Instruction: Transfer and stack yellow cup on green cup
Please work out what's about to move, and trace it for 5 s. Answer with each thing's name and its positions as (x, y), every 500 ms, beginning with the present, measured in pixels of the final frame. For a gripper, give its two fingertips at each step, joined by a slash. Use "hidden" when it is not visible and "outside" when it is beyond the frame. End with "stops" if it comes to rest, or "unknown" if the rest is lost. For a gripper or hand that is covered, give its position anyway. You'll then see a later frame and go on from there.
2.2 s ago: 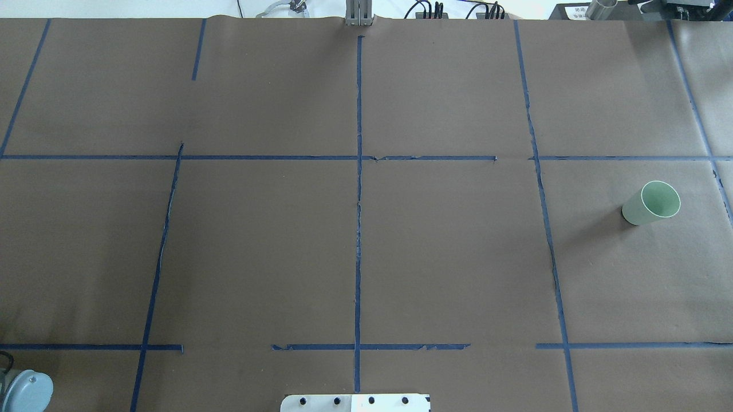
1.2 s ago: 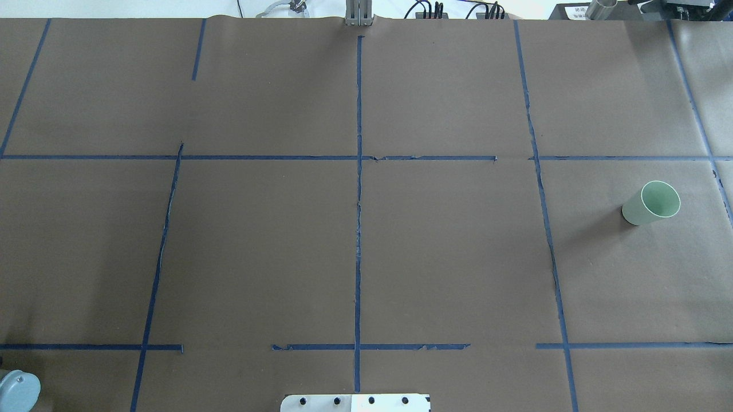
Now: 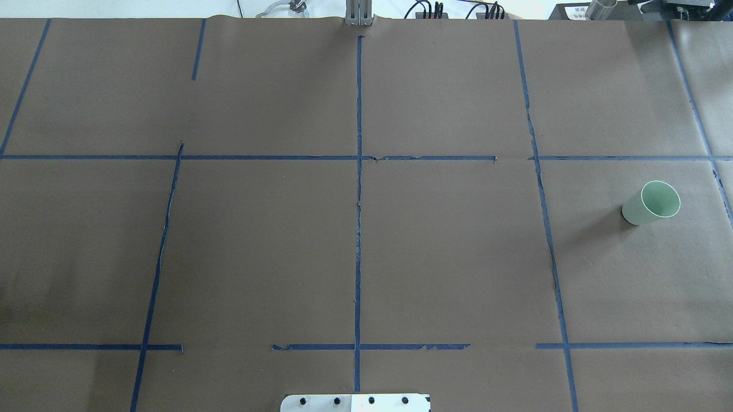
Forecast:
yellow cup: hidden hidden hidden hidden hidden hidden hidden (269, 41) (325, 90) (351, 113) (356, 121)
robot's left gripper: outside outside outside outside outside outside outside (276, 52)/(305, 72) (330, 91)/(357, 110) (352, 112)/(380, 131) (358, 120)/(385, 140)
robot's right gripper: outside outside outside outside outside outside outside (713, 148)/outside (624, 109)/(668, 120) (516, 76)/(569, 93) (403, 35)/(462, 54)

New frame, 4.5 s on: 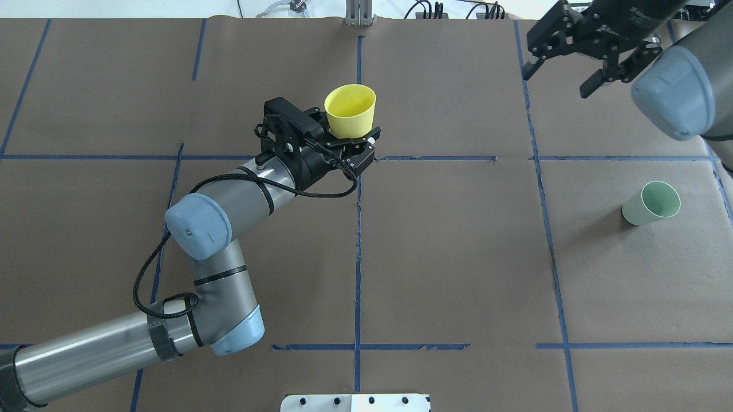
yellow cup: (350, 112) (356, 121) (358, 123) (359, 124) (359, 124) (358, 125) (357, 124) (355, 122) (354, 106) (381, 78) (441, 58)
robot's left gripper: (351, 111)/(379, 130) (358, 120)/(385, 140) (360, 121)/(387, 141) (361, 121)/(389, 141) (361, 121)/(389, 141) (361, 121)/(389, 141) (361, 121)/(388, 140) (353, 119)/(391, 145) (350, 120)/(388, 148) (345, 124)/(382, 152) (324, 109)/(360, 138)
robot's right gripper: (524, 78)/(576, 95) (412, 36)/(471, 55) (345, 78)/(402, 89) (355, 102)/(408, 109) (365, 118)/(414, 123) (375, 126)/(403, 129) (378, 128)/(388, 129) (374, 127)/(377, 127) (373, 110)/(375, 111) (389, 55)/(391, 56) (441, 15)/(444, 16)

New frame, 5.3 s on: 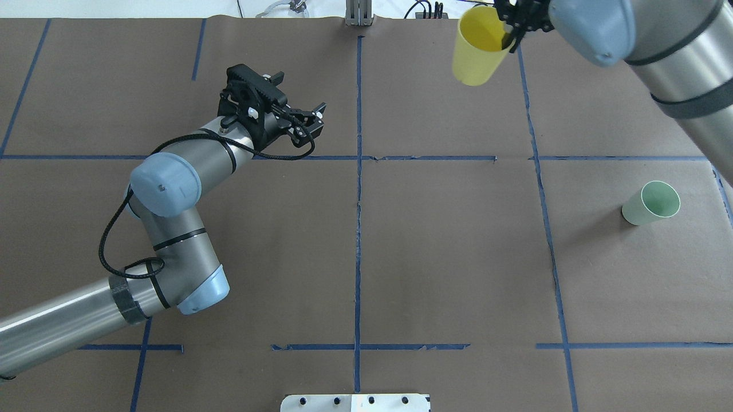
yellow cup: (480, 45) (584, 102) (688, 160) (691, 172) (689, 181) (681, 188) (662, 197) stops
robot's left gripper: (287, 78)/(325, 106) (254, 75)/(293, 100) (229, 98)/(269, 114) (217, 121)/(261, 127) (218, 125)/(262, 130) (219, 126)/(263, 131) (220, 128)/(263, 132) (189, 136)/(230, 147) (58, 112)/(98, 132) outside outside
robot's right gripper: (503, 50)/(506, 51) (622, 101)/(624, 101) (709, 158)/(711, 158) (719, 179)/(721, 178) (704, 180)/(705, 180) (693, 188)/(694, 187) (679, 196)/(698, 190) (721, 188)/outside outside outside outside

